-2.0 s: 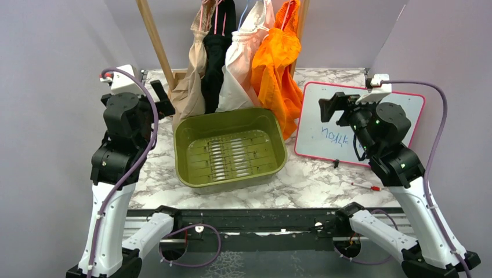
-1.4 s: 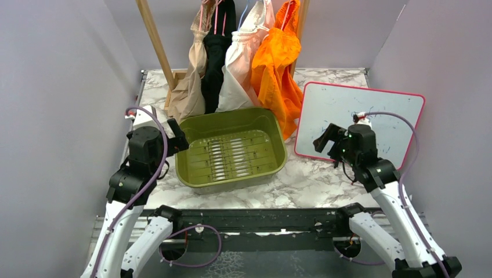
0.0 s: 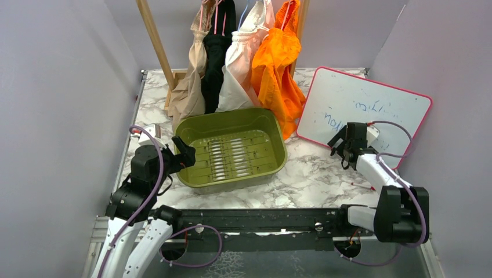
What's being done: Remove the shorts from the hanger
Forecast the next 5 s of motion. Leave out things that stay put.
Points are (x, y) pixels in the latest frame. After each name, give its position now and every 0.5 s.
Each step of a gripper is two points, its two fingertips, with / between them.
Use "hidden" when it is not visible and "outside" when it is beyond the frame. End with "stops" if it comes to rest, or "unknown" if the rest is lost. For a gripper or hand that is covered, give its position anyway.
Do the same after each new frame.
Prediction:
pink-framed whiteboard: (363, 117) (363, 116) (361, 113) (355, 110) (350, 107) (348, 107) (347, 105) (349, 96) (345, 81) (341, 70) (341, 70)
robot's right gripper: (334, 144)/(351, 158) (322, 139)/(340, 149) (361, 137)/(376, 156) (383, 156)/(393, 178) (371, 144)/(383, 163) (368, 140)/(381, 159) (338, 138)/(347, 154) (337, 121)/(341, 134) (335, 103)/(339, 116) (332, 94)/(336, 108) (335, 103)/(345, 118)

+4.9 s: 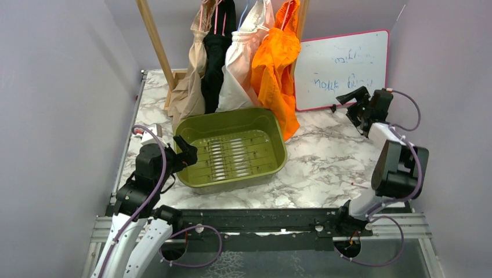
green plastic basket: (230, 150) (232, 149) (254, 147) (289, 149) (303, 152) (303, 152) (317, 150) (336, 136) stops
orange shorts: (277, 72) (277, 72) (280, 66) (283, 62) (283, 63) (283, 63) (282, 65) (281, 66) stops
robot's left gripper: (174, 156)/(195, 148) (171, 155)/(193, 146) (209, 160)/(226, 158) (254, 178)/(270, 184) (242, 169)/(261, 176) (231, 139)/(252, 145) (268, 152)/(284, 160) (292, 153)/(308, 158) (290, 155)/(307, 159) (289, 155)/(305, 161) (291, 158)/(307, 165)
robot's right gripper: (337, 99)/(346, 114) (320, 121)/(331, 129) (326, 134)/(340, 147) (336, 132)/(353, 146) (346, 140)/(365, 157) (334, 156)/(350, 174) (351, 126)/(365, 143) (360, 105)/(376, 121) (360, 109)/(378, 124) (360, 110)/(379, 125) (359, 125)/(375, 143)

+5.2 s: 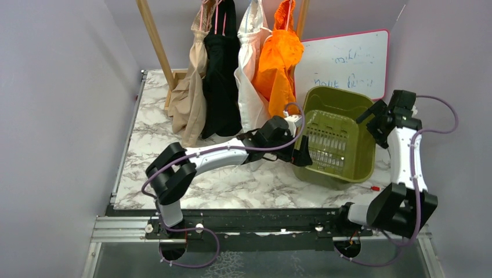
green plastic basket: (336, 137) (342, 130) (341, 134) (344, 135) (344, 135) (344, 135) (346, 133) (349, 131) (357, 131) stops
orange shorts: (279, 68) (279, 70) (279, 70) (279, 71) (279, 76) (279, 79) stops
robot's left gripper: (295, 156)/(312, 163) (304, 150)/(321, 157) (301, 153)/(318, 160) (301, 153)/(318, 160) (290, 144)/(307, 154) (254, 146)/(274, 154) (239, 149)/(260, 154) (228, 151)/(250, 155) (220, 151)/(242, 153) (206, 149)/(228, 147) (186, 151)/(209, 146)
robot's right gripper: (357, 122)/(374, 140) (361, 111)/(378, 127) (367, 109)/(387, 125) (343, 108)/(361, 120) (319, 120)/(337, 128) (302, 137)/(322, 139) (303, 133)/(325, 128) (309, 126)/(329, 115) (314, 121)/(334, 109) (305, 103)/(328, 96) (294, 90)/(307, 91)

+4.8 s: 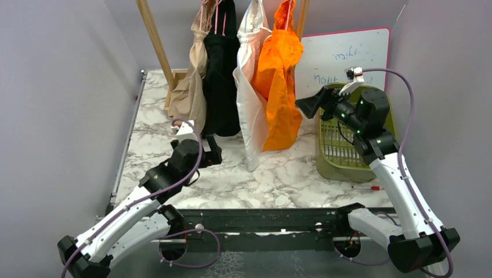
orange shorts: (279, 81) (279, 81) (279, 81) (278, 80) (279, 79) (279, 78) (282, 75) (292, 87) (296, 120) (290, 155) (271, 167)
pink wire hanger: (287, 16) (287, 16) (285, 15) (282, 14) (280, 13) (280, 12) (285, 11) (297, 29) (293, 74) (278, 121) (255, 126)
robot's left gripper: (197, 151)/(220, 148) (176, 148)/(200, 143) (173, 148)/(198, 143) (177, 149)/(202, 145) (176, 148)/(201, 145) (177, 149)/(201, 145) (177, 149)/(201, 145) (176, 148)/(201, 145) (176, 148)/(201, 144) (184, 148)/(209, 146) (165, 148)/(189, 141)
robot's right gripper: (297, 101)/(314, 99) (289, 56)/(305, 59) (270, 47)/(285, 48) (282, 41)/(283, 41) (284, 40)/(285, 40) (282, 39)/(283, 39) (286, 28)/(287, 28) (303, 49)/(304, 49) (309, 112)/(309, 111) (303, 158)/(303, 158) (290, 147)/(290, 146)

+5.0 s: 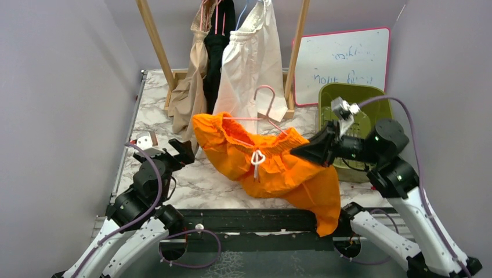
orange shorts: (271, 167) (265, 177) (259, 187) (260, 188) (259, 189) (258, 190) (254, 187) (251, 182) (251, 181) (250, 180) (246, 142)
pink wire hanger: (255, 126) (250, 140) (244, 153) (242, 152) (234, 157) (231, 161) (228, 157) (224, 150) (224, 149) (216, 149) (212, 109)
robot's left gripper: (166, 148)/(189, 141) (163, 150)/(186, 143) (187, 146)/(211, 148) (200, 144)/(222, 151) (211, 145)/(230, 156) (239, 150)/(241, 152) (239, 144)/(239, 144) (235, 132)/(236, 132) (235, 133)/(236, 133) (226, 135)/(226, 135) (218, 95)/(218, 95)
robot's right gripper: (291, 148)/(291, 147) (268, 142)/(269, 141) (274, 169)/(274, 169) (275, 167)/(275, 167) (266, 172)/(266, 172) (262, 177)/(262, 176) (256, 155)/(259, 145) (254, 148)/(263, 138) (244, 149)/(256, 139) (248, 136)/(248, 135) (245, 84)/(245, 84)

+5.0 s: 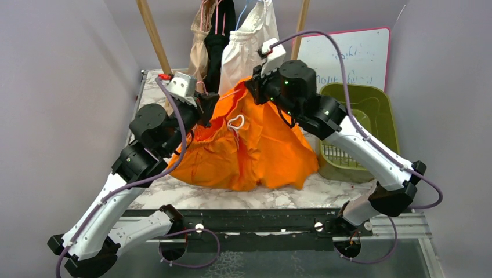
orange shorts: (246, 142) (236, 165) (236, 167) (236, 170) (237, 170) (238, 171) (238, 172) (238, 172) (239, 171) stops
pink wire hanger: (212, 109) (218, 141) (221, 144) (224, 147) (229, 151) (233, 156) (235, 159) (238, 157) (246, 150) (259, 146) (260, 148)
robot's left gripper: (218, 94)/(218, 94) (220, 131)/(220, 131) (225, 140)/(225, 140) (221, 137)/(221, 137) (230, 140)/(230, 140) (242, 149)/(243, 149) (245, 151)/(245, 151) (242, 146)/(246, 150) (222, 146)/(241, 155) (209, 147)/(231, 149) (212, 144)/(233, 145)
robot's right gripper: (245, 83)/(245, 83) (258, 123)/(259, 123) (273, 126)/(273, 126) (268, 152)/(268, 152) (267, 146)/(273, 142) (267, 153)/(268, 141) (266, 169)/(264, 159) (263, 162)/(263, 161) (272, 160)/(272, 160) (285, 157)/(285, 157) (289, 161)/(289, 161)

